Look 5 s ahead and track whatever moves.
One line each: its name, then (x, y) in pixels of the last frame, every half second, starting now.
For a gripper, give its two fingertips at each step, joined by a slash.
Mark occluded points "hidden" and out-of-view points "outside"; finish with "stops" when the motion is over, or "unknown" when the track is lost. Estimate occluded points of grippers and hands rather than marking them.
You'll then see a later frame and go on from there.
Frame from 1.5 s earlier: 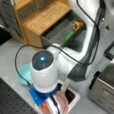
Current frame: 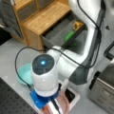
orange toy carrot: (50, 106) (54, 105) (57, 104) (60, 103) (62, 103) (62, 103) (61, 103) (61, 102) (60, 102) stops
pink pan with white handle: (55, 103) (58, 103) (60, 104) (62, 104) (64, 105) (64, 105) (63, 104) (61, 104) (60, 104) (58, 103) (58, 103)
gripper: (46, 97)/(54, 112) (46, 97)/(54, 112) (46, 98)/(53, 112) (49, 103)/(51, 106) (50, 105)/(50, 105) (50, 105)/(50, 105) (50, 104)/(51, 107) (48, 100)/(55, 112) (47, 98)/(55, 112) (48, 97)/(56, 112) (48, 94)/(57, 109)

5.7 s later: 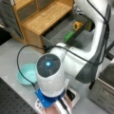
gripper: (51, 94)/(61, 109) (55, 95)/(65, 110) (54, 94)/(63, 109) (53, 93)/(62, 108) (53, 92)/(62, 107) (53, 92)/(62, 107) (54, 92)/(63, 107) (54, 92)/(63, 107) (55, 94)/(62, 104) (56, 96)/(60, 102) (56, 95)/(60, 102)

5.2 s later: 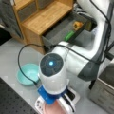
orange toy carrot: (58, 100) (58, 96) (58, 93) (59, 86) (60, 80) (60, 74) (62, 71) (70, 58) (76, 40) (79, 24) (74, 25)
gripper: (56, 94)/(60, 100) (55, 90)/(60, 95) (56, 86)/(61, 91) (63, 81)/(69, 85) (65, 75)/(71, 78) (61, 68)/(68, 70) (60, 65)/(67, 65) (63, 53)/(70, 50) (74, 32)/(79, 28) (74, 22)/(78, 19) (68, 23)/(73, 21)

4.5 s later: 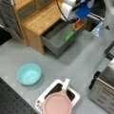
orange toy carrot: (79, 24) (74, 25) (68, 27) (66, 30) (64, 32) (63, 35) (63, 36) (62, 39) (60, 41) stops
gripper: (74, 22)/(78, 19) (68, 23)/(73, 21) (63, 26)/(67, 23) (56, 28)/(60, 25) (56, 30)/(60, 27) (59, 35)/(62, 31) (59, 35)/(62, 32) (58, 36)/(63, 32) (56, 38)/(64, 30) (56, 34)/(66, 28) (59, 31)/(73, 27)

